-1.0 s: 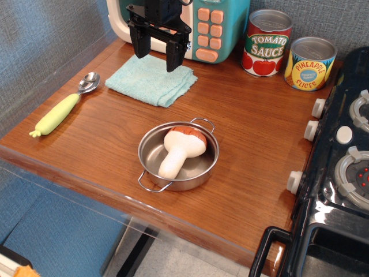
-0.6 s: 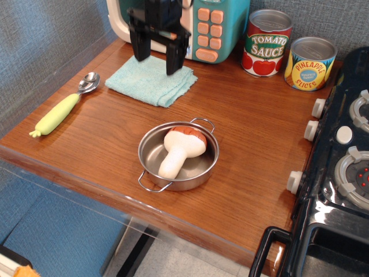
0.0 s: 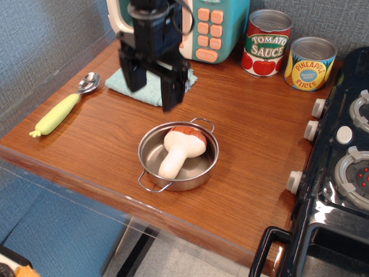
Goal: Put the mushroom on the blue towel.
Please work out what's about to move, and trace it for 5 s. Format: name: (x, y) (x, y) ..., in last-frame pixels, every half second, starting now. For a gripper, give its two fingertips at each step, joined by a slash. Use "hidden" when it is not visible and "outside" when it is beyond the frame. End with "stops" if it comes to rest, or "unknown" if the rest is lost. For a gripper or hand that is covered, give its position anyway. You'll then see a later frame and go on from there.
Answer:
white toy mushroom with brown cap: (182, 150) (182, 150) (183, 152) (182, 150) (180, 150) (180, 137) (183, 69) (170, 37) (155, 36) (146, 62) (144, 68)
black robot gripper: (135, 91)/(169, 111) (130, 133)/(169, 154) (130, 152)/(167, 172) (135, 130)/(175, 150) (146, 152)/(183, 172) (154, 149)/(179, 162) (163, 77)/(179, 84) (153, 50)/(168, 56) (139, 49)/(153, 55) (126, 55)/(156, 63) (121, 48)/(155, 57)

